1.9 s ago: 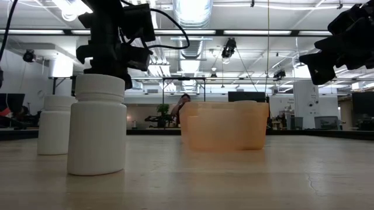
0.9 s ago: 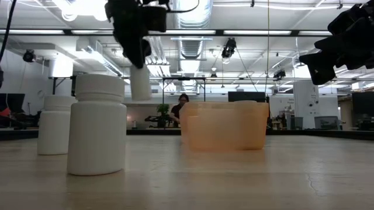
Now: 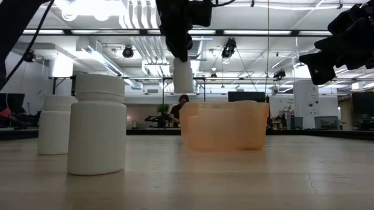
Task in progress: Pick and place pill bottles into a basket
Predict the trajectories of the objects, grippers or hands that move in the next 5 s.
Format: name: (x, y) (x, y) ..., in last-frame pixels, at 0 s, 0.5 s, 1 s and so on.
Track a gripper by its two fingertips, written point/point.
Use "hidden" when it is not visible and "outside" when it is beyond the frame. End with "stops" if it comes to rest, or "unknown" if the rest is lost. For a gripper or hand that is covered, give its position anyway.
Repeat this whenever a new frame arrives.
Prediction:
white pill bottle: (183, 75) (192, 87) (195, 101) (196, 108) (198, 115) (199, 122) stops
robot's left gripper: (184, 65)/(183, 61) (192, 74)/(191, 70) (194, 86)/(193, 83) (195, 103)/(194, 103) (195, 108)/(194, 108) (195, 91)/(193, 90) (189, 41)/(183, 31) (134, 25)/(118, 9) (96, 39)/(67, 20) (94, 39)/(63, 20) (86, 68)/(52, 52)

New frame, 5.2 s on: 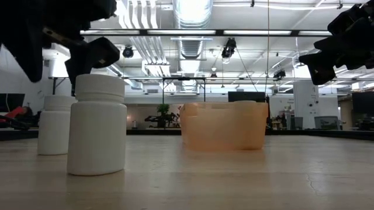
white pill bottle: (58, 125) (55, 125) (51, 125) (68, 115) (123, 81) (160, 71) (182, 72) (192, 86) (199, 96) (201, 110) (202, 120)
robot's left gripper: (85, 81)/(51, 68) (85, 99)/(50, 89) (77, 105)/(48, 98) (84, 100)/(66, 97) (135, 70)/(125, 67) (168, 57)/(159, 55) (191, 57)/(182, 54) (195, 76)/(187, 74) (204, 81)/(197, 79) (203, 102)/(196, 102) (203, 105)/(196, 105)

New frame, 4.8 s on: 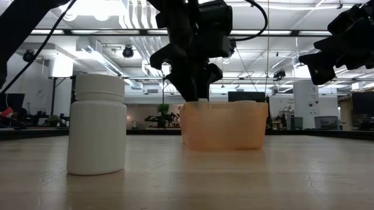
robot's left gripper: (203, 105)/(196, 105) (204, 106)/(195, 105) (207, 99)/(198, 99) (195, 60)/(185, 56) (166, 29)/(147, 22) (150, 20)/(126, 5) (135, 9)/outside (125, 25)/outside (136, 33)/(100, 1) (128, 62)/(84, 35) (137, 74)/(96, 51)

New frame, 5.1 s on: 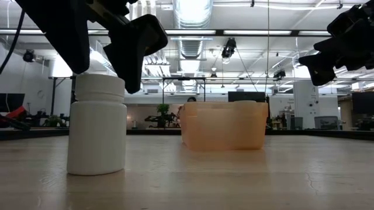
white pill bottle: (98, 125) (99, 125) (98, 124) (105, 112) (133, 85) (162, 59) (178, 60) (192, 67) (202, 78) (206, 94) (210, 110)
robot's left gripper: (138, 75)/(98, 52) (129, 90)/(87, 71) (128, 82)/(106, 71) (125, 74)/(107, 64) (161, 52)/(151, 43) (167, 41)/(158, 35) (183, 41)/(175, 36) (196, 54)/(190, 49) (203, 68)/(197, 63) (210, 84)/(205, 80) (213, 94)/(209, 91)

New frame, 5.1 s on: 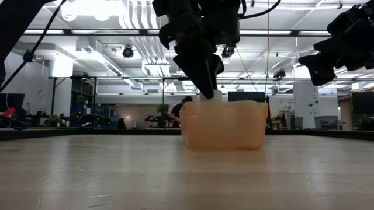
white pill bottle: (211, 113) (211, 119) (213, 125) stops
robot's left gripper: (213, 95)/(208, 91) (207, 101)/(204, 98) (210, 102)/(203, 97) (216, 75)/(212, 67) (230, 63)/(230, 53) (203, 46)/(204, 34) (147, 7)/outside outside outside outside (93, 25)/(79, 9)

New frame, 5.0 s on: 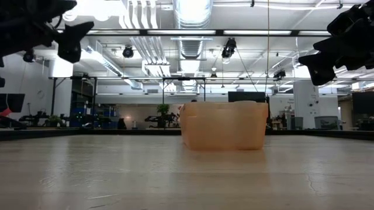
robot's left gripper: (93, 25)/(79, 9) (94, 62)/(82, 49) (95, 72)/(83, 60) (95, 76)/(84, 64) stops

